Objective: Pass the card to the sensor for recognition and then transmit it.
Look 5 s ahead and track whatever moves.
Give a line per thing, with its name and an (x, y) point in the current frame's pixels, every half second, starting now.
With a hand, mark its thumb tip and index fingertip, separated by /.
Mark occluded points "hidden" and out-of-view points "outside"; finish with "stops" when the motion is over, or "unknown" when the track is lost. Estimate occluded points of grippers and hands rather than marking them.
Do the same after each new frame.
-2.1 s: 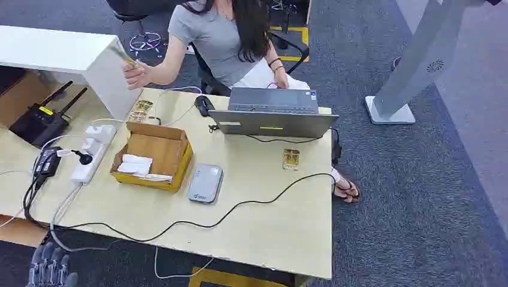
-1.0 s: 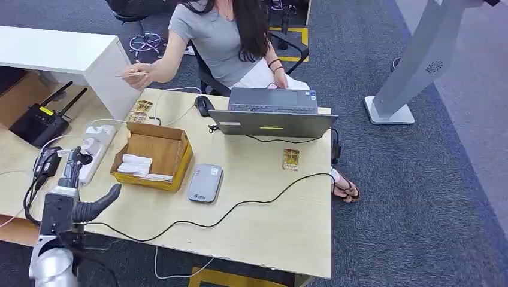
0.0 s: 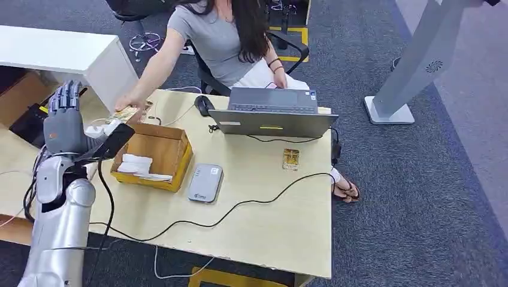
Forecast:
gold printed card: (125, 114) (112, 101) (117, 99) (124, 102) (144, 116) (175, 143) (199, 161) (191, 128) (169, 76) (153, 67) (187, 63)
smartphone: (271, 87) (271, 87) (271, 87) (273, 84) (272, 77) (264, 72) (257, 67) (258, 61) (259, 56) (261, 55) (266, 54)
left robot hand: (105, 132)/(79, 82) (109, 110)/(100, 82) (111, 101)/(108, 92) (119, 102)/(116, 94) (139, 115)/(137, 107) (171, 143)/(172, 133) (197, 161)/(199, 150) (188, 128)/(188, 117) (164, 76)/(163, 61) (149, 70)/(144, 56) (165, 97)/(157, 44)
human hand on the left: (129, 106)/(116, 110) (109, 92)/(99, 95) (142, 88)/(137, 93) (207, 74)/(208, 80) (252, 70)/(254, 76) (249, 69)/(251, 75) (247, 69)/(248, 75) (240, 69)/(243, 75) (204, 65)/(213, 70) (157, 71)/(151, 78) (182, 67)/(189, 71)
human hand on the right: (276, 84)/(281, 90) (275, 84)/(280, 90) (276, 84)/(281, 90) (276, 80)/(281, 86) (273, 71)/(277, 79) (266, 66)/(267, 74) (261, 60)/(259, 69) (263, 55)/(261, 64) (264, 50)/(261, 61) (265, 49)/(263, 60) (268, 48)/(264, 59)
bystander's hand: outside outside outside (131, 20)/(128, 25) (126, 25)/(123, 30) (135, 25)/(132, 30) (142, 25)/(139, 30) (142, 24)/(138, 30) (146, 23)/(143, 29) stops

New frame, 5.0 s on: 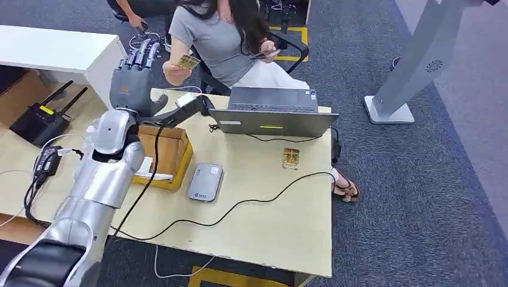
gold printed card: (187, 63) (175, 98) (176, 100) (178, 101) (179, 103) (180, 104) (180, 107) (182, 111) (185, 115) stops
gold printed card: hidden hidden hidden hidden hidden hidden hidden (156, 178) (154, 163) (145, 104) (142, 43)
smartphone: (266, 54) (263, 52) (262, 51) (262, 50) (262, 49) (264, 50) (264, 52) (264, 53) (267, 60) (269, 72) (270, 82)
left robot hand: (165, 97)/(157, 44) (179, 184)/(179, 136) (179, 184)/(179, 137) (178, 184)/(179, 138) (175, 187)/(176, 141) (162, 195)/(163, 153) (157, 194)/(156, 155) (154, 184)/(152, 163) (150, 164)/(148, 152) (141, 106)/(138, 92) (134, 48)/(128, 24)
human hand on the left: (182, 67)/(189, 71) (174, 96)/(168, 98) (175, 97)/(170, 100) (176, 98)/(172, 102) (177, 98)/(174, 103) (177, 98)/(173, 103) (178, 100)/(173, 104) (180, 101)/(174, 106) (183, 98)/(177, 103) (165, 78)/(160, 82) (145, 54)/(138, 58)
human hand on the right: (268, 48)/(264, 59) (265, 48)/(262, 58) (264, 46)/(261, 57) (263, 45)/(260, 56) (263, 44)/(260, 55) (265, 44)/(261, 55) (266, 47)/(262, 58) (266, 47)/(262, 59) (269, 54)/(265, 64) (273, 67)/(272, 76) (274, 79)/(278, 86)

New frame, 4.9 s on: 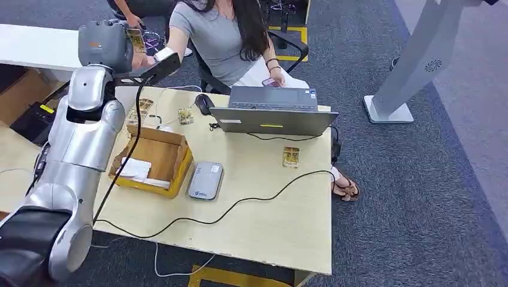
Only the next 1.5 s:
gold printed card: (136, 40) (166, 65) (181, 116) (186, 116)
left robot hand: (130, 43)/(125, 25) (146, 81)/(130, 38) (149, 153)/(102, 106) outside
human hand on the left: (141, 54)/(133, 58) (162, 65)/(156, 71) (185, 107)/(178, 113) (191, 107)/(183, 113)

